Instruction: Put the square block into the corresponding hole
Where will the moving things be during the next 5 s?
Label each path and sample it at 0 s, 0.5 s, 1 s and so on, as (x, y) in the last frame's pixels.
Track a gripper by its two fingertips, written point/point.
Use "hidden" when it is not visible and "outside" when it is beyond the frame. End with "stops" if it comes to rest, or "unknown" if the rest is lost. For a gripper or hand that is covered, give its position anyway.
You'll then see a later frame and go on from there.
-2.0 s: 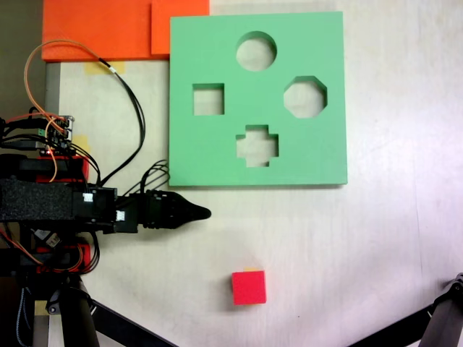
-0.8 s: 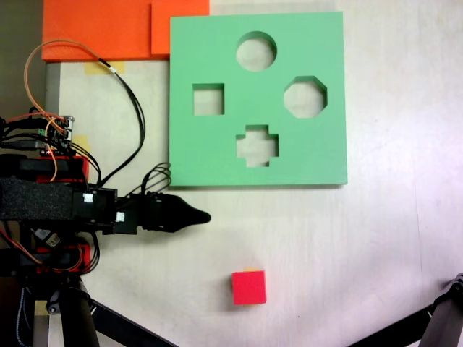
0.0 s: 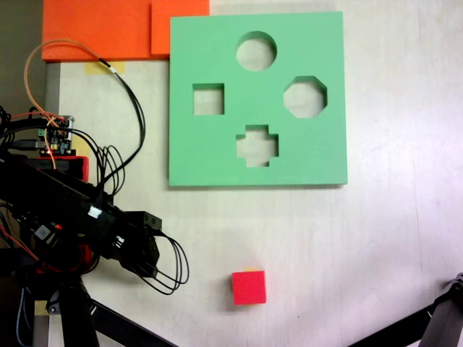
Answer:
red square block: (249, 288) (249, 288) (249, 288) (249, 286) (246, 268) (235, 216) (225, 163) (214, 116) (203, 91) (206, 90) (208, 88)
black robot gripper: (145, 235)/(143, 268) (192, 258)/(192, 318) (235, 261)/(238, 318) (246, 265)/(248, 313) (243, 252)/(248, 284) (233, 199)/(236, 230) (223, 146)/(225, 177) (212, 97)/(213, 129) (201, 73)/(202, 104) (203, 71)/(205, 102) (206, 69)/(207, 100)

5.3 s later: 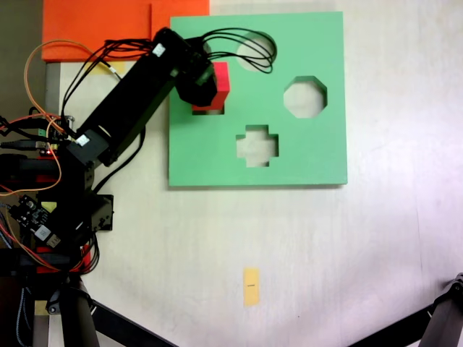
red square block: (210, 87) (208, 87) (209, 89) (210, 90) (210, 90) (213, 92) (223, 98) (227, 97) (220, 89) (211, 90) (226, 86)
black robot gripper: (208, 67)/(209, 99) (206, 68)/(208, 99) (207, 69)/(208, 101) (208, 70)/(210, 102) (209, 71)/(211, 102) (211, 72)/(215, 104) (222, 78)/(225, 110) (226, 77)/(230, 109) (219, 69)/(223, 101) (210, 70)/(215, 102) (224, 67)/(229, 99)

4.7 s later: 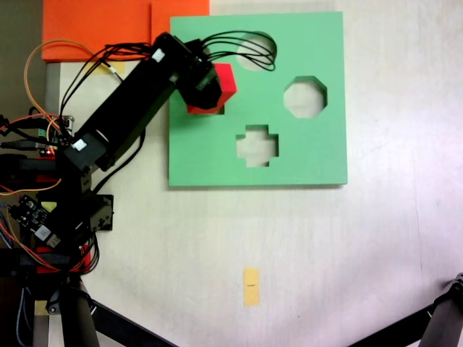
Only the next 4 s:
red square block: (211, 89) (235, 85) (237, 84) (225, 86) (209, 94) stops
black robot gripper: (211, 69)/(215, 101) (233, 65)/(238, 97) (235, 65)/(240, 96) (220, 66)/(225, 98) (199, 75)/(205, 107) (195, 73)/(196, 112) (199, 71)/(199, 108) (199, 83)/(200, 126) (226, 166)/(228, 178)

